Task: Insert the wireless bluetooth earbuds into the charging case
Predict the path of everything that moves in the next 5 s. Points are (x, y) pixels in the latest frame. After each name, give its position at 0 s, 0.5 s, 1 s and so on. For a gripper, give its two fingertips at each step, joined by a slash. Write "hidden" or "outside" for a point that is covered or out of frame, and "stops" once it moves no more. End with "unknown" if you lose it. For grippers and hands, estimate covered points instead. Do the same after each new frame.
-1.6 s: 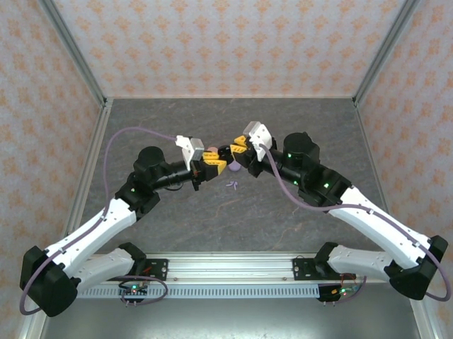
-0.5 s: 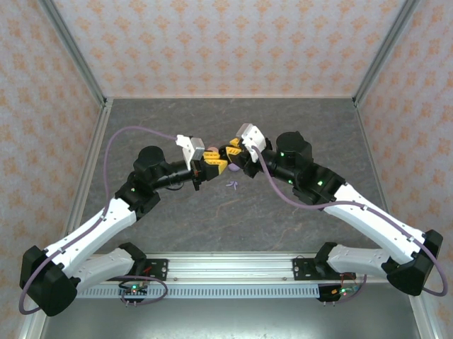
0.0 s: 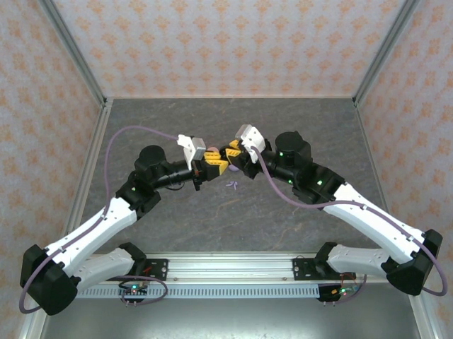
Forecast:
black charging case: (226, 153) (226, 153) (226, 152) (226, 151) (213, 144) (203, 138) (201, 137) stops
black earbud: (226, 148) (230, 171) (233, 194) (237, 218) (237, 218) (237, 218) hidden hidden (239, 218) stops
robot's left gripper: (225, 159)/(226, 161) (226, 160)/(227, 162) (226, 159)/(228, 161) (225, 156)/(226, 159) (211, 148)/(213, 150) (203, 143)/(205, 144) (200, 142)/(202, 143) stops
robot's right gripper: (227, 151)/(230, 146) (228, 152)/(233, 144) (225, 154)/(234, 141) (235, 143)/(249, 131) (246, 180)/(261, 176) (229, 211)/(249, 202) (234, 216)/(251, 208) (238, 219)/(255, 210) (231, 210)/(251, 201) (234, 210)/(253, 202) (237, 211)/(256, 203)

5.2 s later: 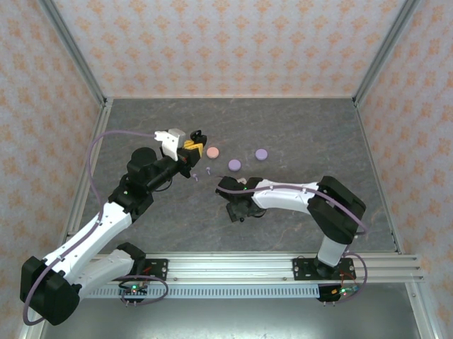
black charging case: (198, 138) (199, 138) (199, 138) (198, 139) (201, 140) (204, 140) (214, 146) (220, 151) stops
robot's left gripper: (198, 143)/(200, 145) (198, 144)/(200, 145) (198, 144)/(201, 145) (198, 144)/(200, 145) (198, 144)/(200, 145) (201, 145)/(203, 147) (214, 153)/(216, 155) (219, 157)/(220, 159) stops
robot's right gripper: (237, 213)/(256, 205) (240, 220)/(258, 212) (240, 220)/(254, 214) (239, 219)/(247, 216) (242, 218)/(247, 217) (242, 197)/(247, 196) (239, 142)/(244, 140) (224, 144)/(228, 142) (223, 148)/(228, 145) (219, 148)/(228, 143) (230, 138)/(249, 130)

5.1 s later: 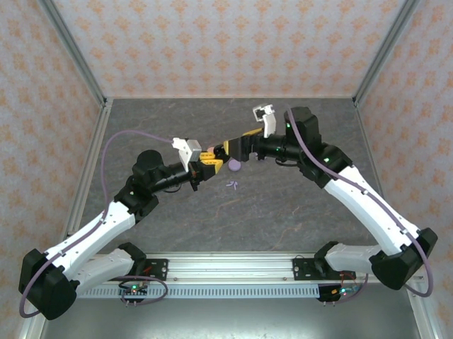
black charging case: (222, 153) hidden hidden (223, 155) (201, 140) (194, 144) (195, 150) stops
robot's left gripper: (220, 158)/(221, 160) (221, 160)/(223, 162) (221, 158)/(223, 160) (220, 157)/(222, 159) (202, 142)/(204, 142) (192, 146)/(193, 145) (190, 153)/(198, 150) (175, 141)/(188, 137) (148, 133)/(169, 131) (143, 140)/(166, 137) (144, 141)/(167, 138)
robot's right gripper: (226, 144)/(243, 136) (216, 154)/(226, 148) (217, 153)/(226, 146) (229, 148)/(245, 139) (251, 147)/(274, 146) (251, 148)/(274, 149) (250, 150)/(274, 152) (245, 162)/(268, 162) (223, 157)/(239, 153) (219, 162)/(233, 156) (223, 170)/(235, 164)

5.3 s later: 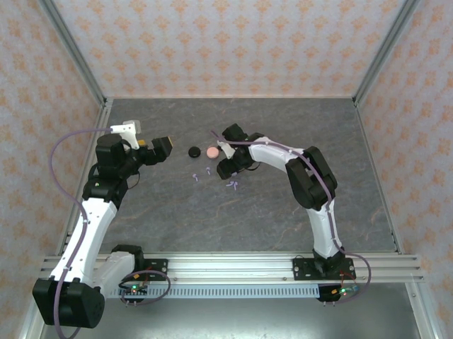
purple charging case: (233, 169) (232, 171) (232, 171) (231, 172) hidden hidden (232, 155) (234, 151) (235, 152) (236, 154) (231, 154)
robot's left gripper: (144, 142)/(167, 139) (145, 142)/(167, 139) (145, 142)/(167, 139) (145, 142)/(168, 139) (145, 143)/(168, 139) (148, 143)/(170, 140) (181, 145)/(195, 144) (220, 150)/(229, 151) (231, 153)/(235, 153) (231, 155)/(233, 155) (228, 152)/(230, 154)
robot's right gripper: (223, 175)/(236, 168) (224, 171)/(237, 161) (222, 174)/(234, 164) (225, 179)/(234, 169) (227, 178)/(234, 171) (229, 171)/(235, 164) (231, 161)/(238, 153) (231, 157)/(237, 147) (231, 158)/(236, 148) (230, 160)/(237, 148) (243, 156)/(257, 138)

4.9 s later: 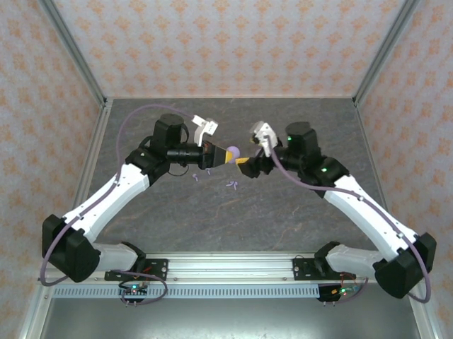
purple charging case: (232, 154) (226, 152) (222, 151) (223, 152) (226, 155) stops
robot's left gripper: (230, 154)/(232, 155) (221, 153)/(222, 156) (219, 151)/(220, 154) (221, 155)/(223, 158) (223, 157)/(224, 160) (223, 158)/(224, 161) (222, 155)/(226, 165) (226, 158)/(228, 166) (226, 160)/(228, 164) stops
robot's right gripper: (237, 160)/(251, 141) (241, 151)/(248, 138) (228, 157)/(229, 147) (225, 158)/(226, 147) (225, 161)/(226, 152) (229, 161)/(229, 155) (229, 160)/(230, 156) (229, 160)/(230, 156) (230, 162)/(232, 150) (230, 157)/(236, 141) (233, 144)/(241, 130)

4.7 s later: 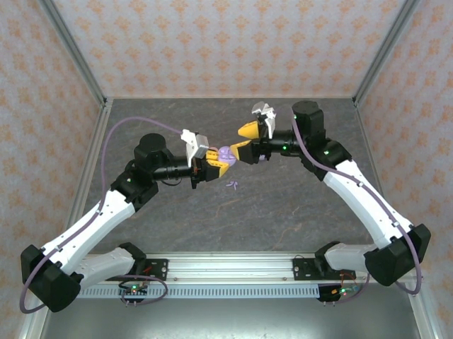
purple charging case: (226, 156) (221, 156) (213, 155) (206, 157) (205, 157) (206, 156) (206, 156) (207, 157) (209, 160) (219, 163) (224, 165)
robot's left gripper: (227, 161)/(228, 164) (225, 161)/(227, 164) (214, 159)/(216, 163) (207, 161)/(209, 165) (206, 161)/(208, 165) (207, 161)/(209, 165) (207, 160)/(209, 164) (207, 160)/(208, 164) (210, 163)/(212, 167) (221, 166)/(223, 169) (225, 170)/(226, 173)
robot's right gripper: (232, 148)/(239, 133) (241, 138)/(251, 125) (234, 166)/(245, 164) (200, 170)/(209, 168) (193, 178)/(201, 175) (193, 176)/(199, 174) (194, 176)/(198, 174) (202, 182)/(205, 181) (236, 163)/(238, 162) (247, 145)/(250, 142) (228, 153)/(230, 150)

